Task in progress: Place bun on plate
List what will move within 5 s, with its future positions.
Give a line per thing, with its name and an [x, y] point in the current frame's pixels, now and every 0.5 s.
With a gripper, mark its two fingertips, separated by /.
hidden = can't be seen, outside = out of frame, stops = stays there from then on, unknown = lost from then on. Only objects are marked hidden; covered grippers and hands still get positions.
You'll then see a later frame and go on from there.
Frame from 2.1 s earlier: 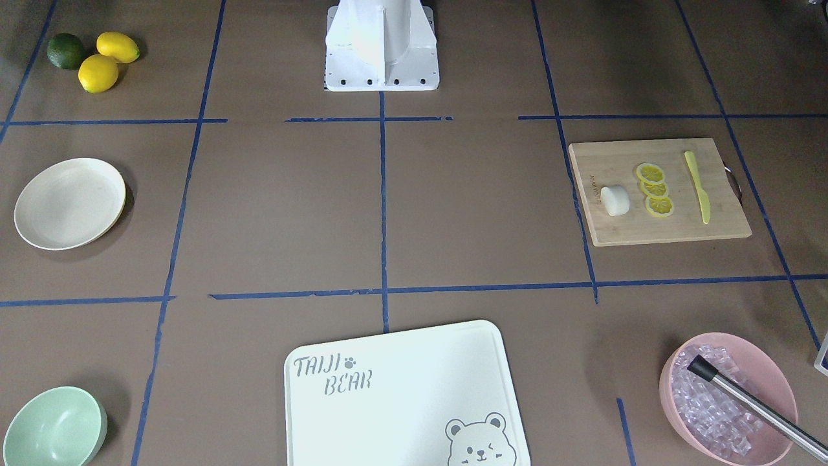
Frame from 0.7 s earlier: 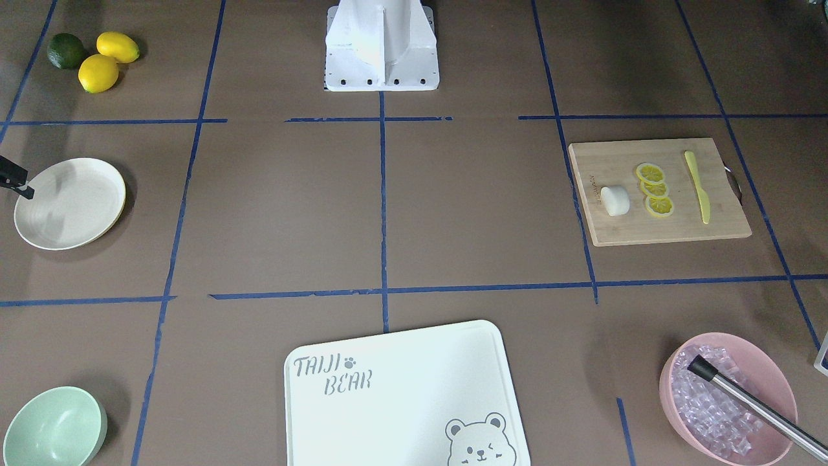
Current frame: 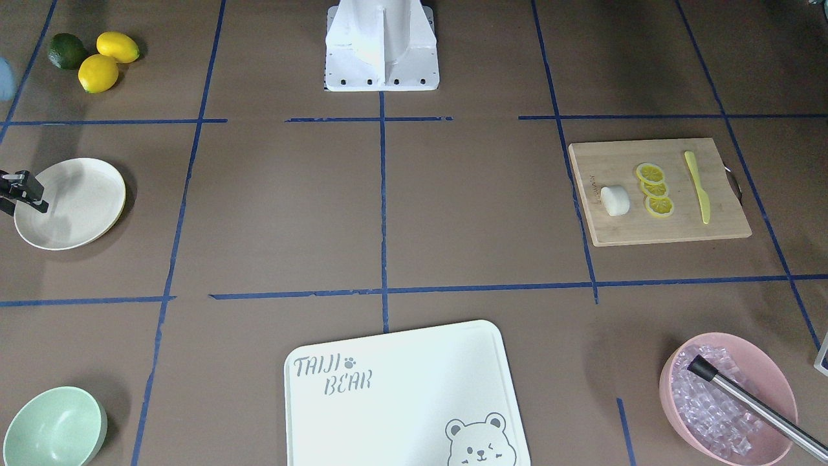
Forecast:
round cream plate: [70, 203] [88, 203] [116, 200] [176, 193] [272, 197] [367, 202] [399, 205] stops
robot's left gripper: outside outside outside outside outside outside/[827, 126] outside/[826, 127] outside/[823, 127] outside/[810, 131] outside/[804, 147] outside/[805, 162]
robot's right gripper: [45, 209]/[18, 213] [40, 213]/[37, 213] [59, 202]/[57, 203] [129, 206]/[127, 207] [259, 203]/[257, 205] [337, 207]/[336, 208] [361, 213]/[349, 216] [331, 209]/[291, 218] [245, 230]/[202, 242] [111, 240]/[64, 257] outside

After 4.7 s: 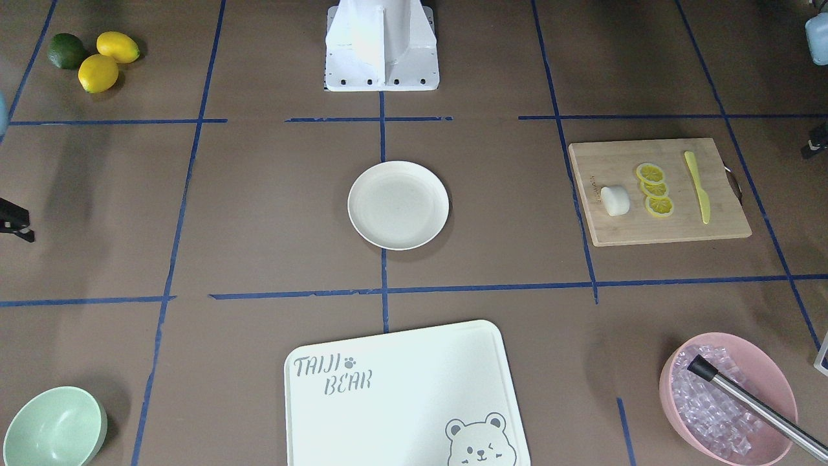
small white bun: [615, 201] [615, 201] [615, 201] [615, 201] [615, 201] [615, 201] [613, 201] [603, 202] [523, 195] [449, 190] [430, 197]
robot's left gripper: outside/[804, 154] outside/[805, 171] [825, 188]/[775, 178] [724, 196]/[680, 191] [663, 198]/[623, 200] [637, 196]/[597, 198] [624, 196]/[594, 198] [600, 198]/[593, 198] [529, 202]/[525, 202] [438, 186]/[435, 188] [400, 205]/[394, 208]
robot's right gripper: [35, 239]/outside outside outside outside stops

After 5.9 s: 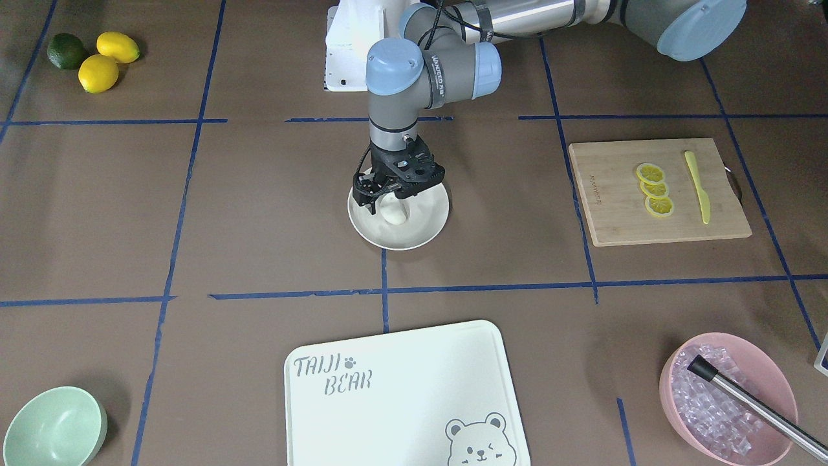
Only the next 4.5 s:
robot's left gripper: [411, 195]/[373, 212] [446, 173]/[404, 184] [576, 163]/[527, 163] [731, 167]/[675, 161] outside/[789, 154] outside/[821, 140] outside outside outside outside

